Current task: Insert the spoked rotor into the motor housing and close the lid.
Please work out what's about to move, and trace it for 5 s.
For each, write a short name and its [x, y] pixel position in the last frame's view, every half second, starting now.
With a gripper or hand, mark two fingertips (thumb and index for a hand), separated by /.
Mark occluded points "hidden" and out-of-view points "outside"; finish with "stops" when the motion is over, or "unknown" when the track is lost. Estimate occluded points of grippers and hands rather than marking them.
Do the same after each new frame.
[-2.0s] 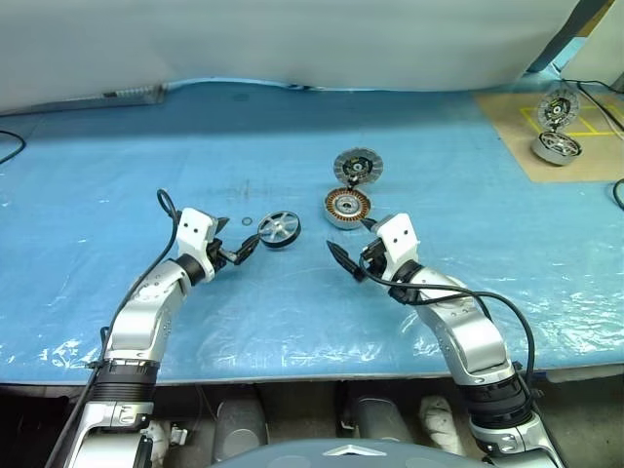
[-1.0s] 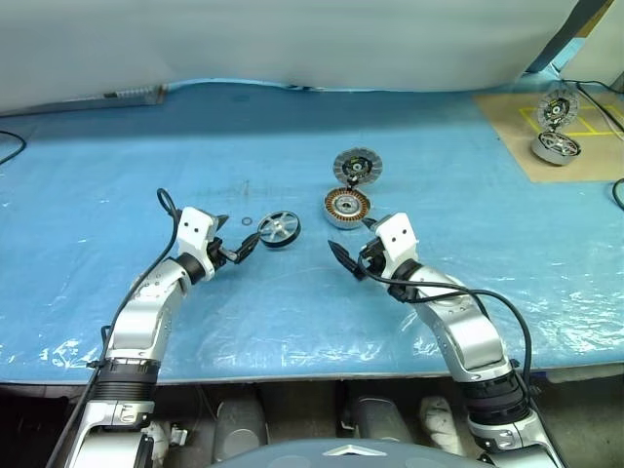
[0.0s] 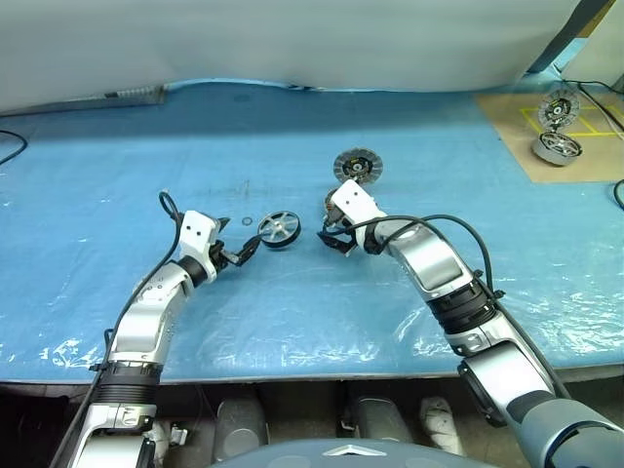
motor housing with copper coils: [347, 208] [347, 208] [346, 208] [341, 213] [332, 226] [323, 236] [318, 253] [311, 270] stops
round motor lid: [358, 167] [358, 167] [357, 167] [351, 172] [341, 183] [331, 191] [327, 206] [318, 220] stops
left gripper: [231, 218]/[262, 235] [229, 220]/[260, 237] [229, 221]/[260, 237] [229, 222]/[260, 237] [228, 222]/[259, 239] [227, 224]/[258, 241] [222, 222]/[254, 237] [218, 219]/[251, 234] [220, 213]/[251, 228] [222, 207]/[251, 222] [235, 206]/[262, 223]
right gripper: [317, 233]/[336, 203] [316, 225]/[336, 198] [320, 225]/[337, 200] [323, 224]/[335, 202] [311, 237]/[324, 215] [302, 254]/[319, 220] [309, 252]/[332, 224] [315, 248]/[342, 226] [323, 250]/[347, 228] [330, 253]/[353, 229] [336, 255]/[361, 233]
human hand: outside outside outside outside outside [522, 315]/[515, 298] [416, 280]/[417, 262] [330, 250]/[341, 234] outside outside outside

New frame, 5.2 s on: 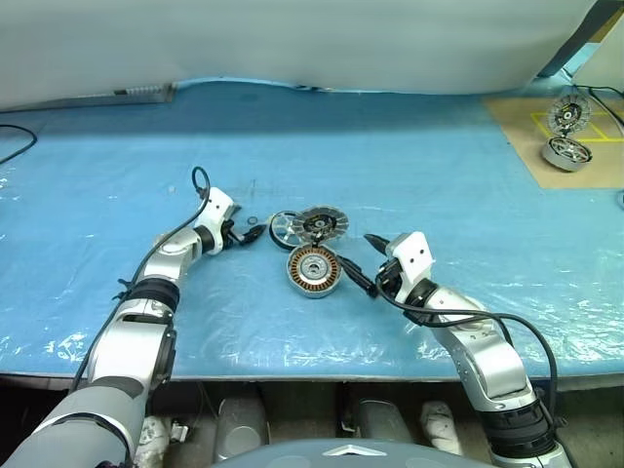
small ring washer: [253, 220] [248, 230] [238, 247] [281, 255] [312, 265] [317, 266] [315, 267] stops
left gripper: [241, 207]/[267, 224] [237, 217]/[255, 230] [234, 241]/[243, 249] [278, 248]/[283, 258] [312, 257]/[314, 269] [319, 257]/[320, 268] [316, 258]/[319, 269] [295, 260]/[298, 264] [274, 259]/[277, 262] [276, 256]/[279, 259] [280, 261]/[282, 265]
right gripper: [337, 255]/[364, 235] [339, 262]/[365, 240] [343, 276]/[367, 250] [343, 286]/[363, 257] [341, 287]/[360, 258] [341, 286]/[361, 258] [342, 286]/[362, 258] [346, 270]/[357, 255] [328, 254]/[331, 250] [310, 261]/[313, 256] [307, 268]/[310, 264]

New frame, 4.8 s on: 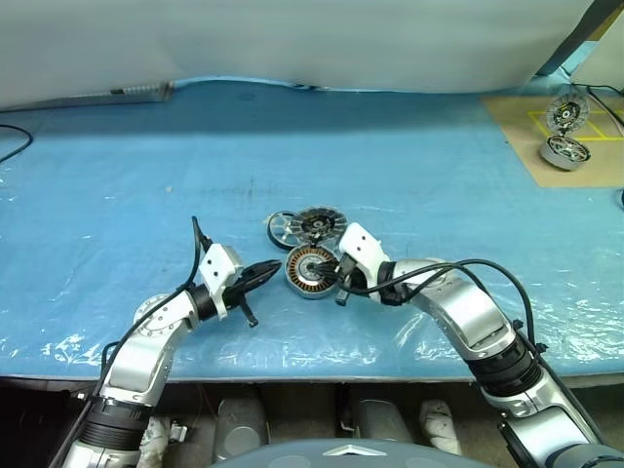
spoked rotor: [290, 229] [290, 229] [290, 229] [285, 228] [283, 229] [283, 229] [283, 229] [284, 229] [283, 229] [282, 228] [274, 237]
left gripper: [280, 260]/[282, 264] [280, 262]/[282, 265] [278, 265]/[280, 268] [277, 270]/[279, 273] [273, 270]/[276, 273] [263, 233]/[267, 238] [268, 216]/[282, 234] [270, 219]/[279, 235] [275, 222]/[283, 238] [277, 222]/[283, 235] [268, 232]/[270, 244]
right gripper: [307, 268]/[310, 264] [306, 267]/[309, 263] [306, 267]/[309, 263] [302, 263]/[305, 258] [304, 262]/[307, 257] [326, 263]/[329, 259] [334, 262]/[337, 259] [336, 262]/[339, 258] [336, 263]/[339, 259] [338, 265]/[341, 261] [345, 270]/[348, 266]

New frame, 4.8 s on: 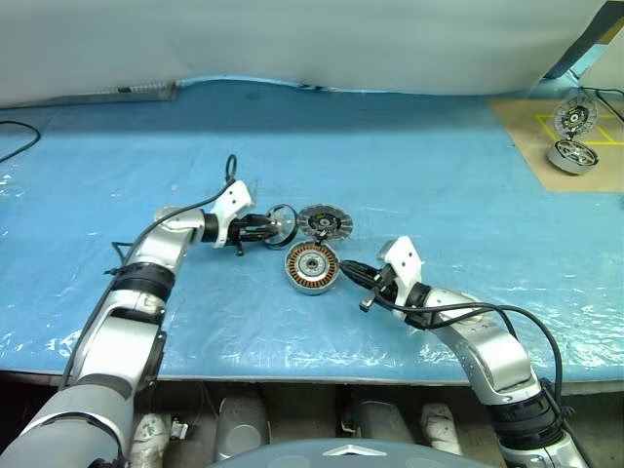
spoked rotor: [280, 226] [265, 254] [292, 259] [303, 259] [301, 257] [310, 261] [317, 263] stops
left gripper: [276, 220]/[279, 231] [255, 250]/[256, 263] [284, 254]/[282, 269] [295, 253]/[293, 269] [292, 250]/[292, 266] [292, 242]/[293, 272] [295, 243]/[295, 274] [282, 244]/[287, 270] [265, 245]/[276, 270] stops
right gripper: [338, 265]/[341, 261] [355, 276]/[358, 272] [347, 284]/[349, 280] [341, 290]/[344, 286] [338, 292]/[341, 288] [338, 292]/[341, 289] [340, 291]/[343, 287] [346, 268]/[353, 259] [331, 260]/[341, 246] [324, 274]/[333, 257] [322, 275]/[332, 257]

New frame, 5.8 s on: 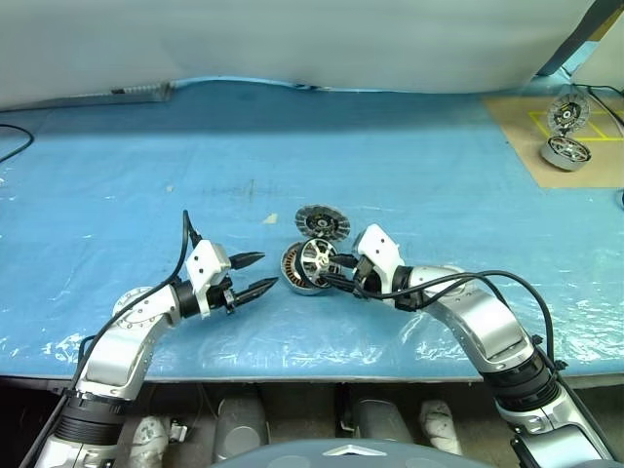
spoked rotor: [317, 263] [316, 259] [310, 255] [306, 255] [303, 252] [304, 250] [304, 252] [301, 257] [299, 260] stops
right gripper: [320, 276]/[330, 257] [320, 271]/[327, 255] [316, 268]/[321, 252] [313, 268]/[318, 251] [310, 262]/[314, 247] [311, 260]/[314, 245] [312, 263]/[319, 244] [313, 270]/[327, 240] [315, 267]/[332, 232] [322, 229]/[332, 210] [330, 192]/[332, 188]

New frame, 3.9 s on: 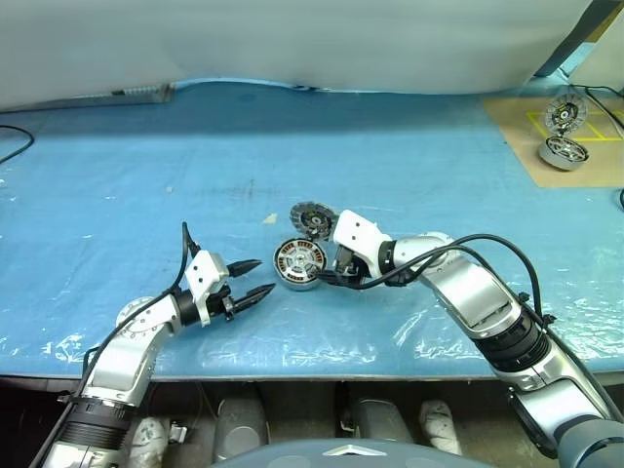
round motor lid: [315, 220] [314, 220] [312, 219] [308, 224] [296, 246] [294, 260] stops
left gripper: [262, 261]/[276, 284] [264, 261]/[278, 284] [267, 261]/[279, 285] [267, 260]/[282, 282] [261, 260]/[278, 281] [255, 261]/[274, 281] [250, 266]/[268, 285] [250, 263]/[269, 281] stops
right gripper: [313, 274]/[331, 237] [321, 237]/[332, 215] [328, 200]/[332, 193] [303, 203]/[308, 200] [286, 231]/[292, 227] [281, 246]/[288, 242] [287, 231]/[293, 222] [285, 260]/[302, 235] [283, 264]/[299, 238] stops

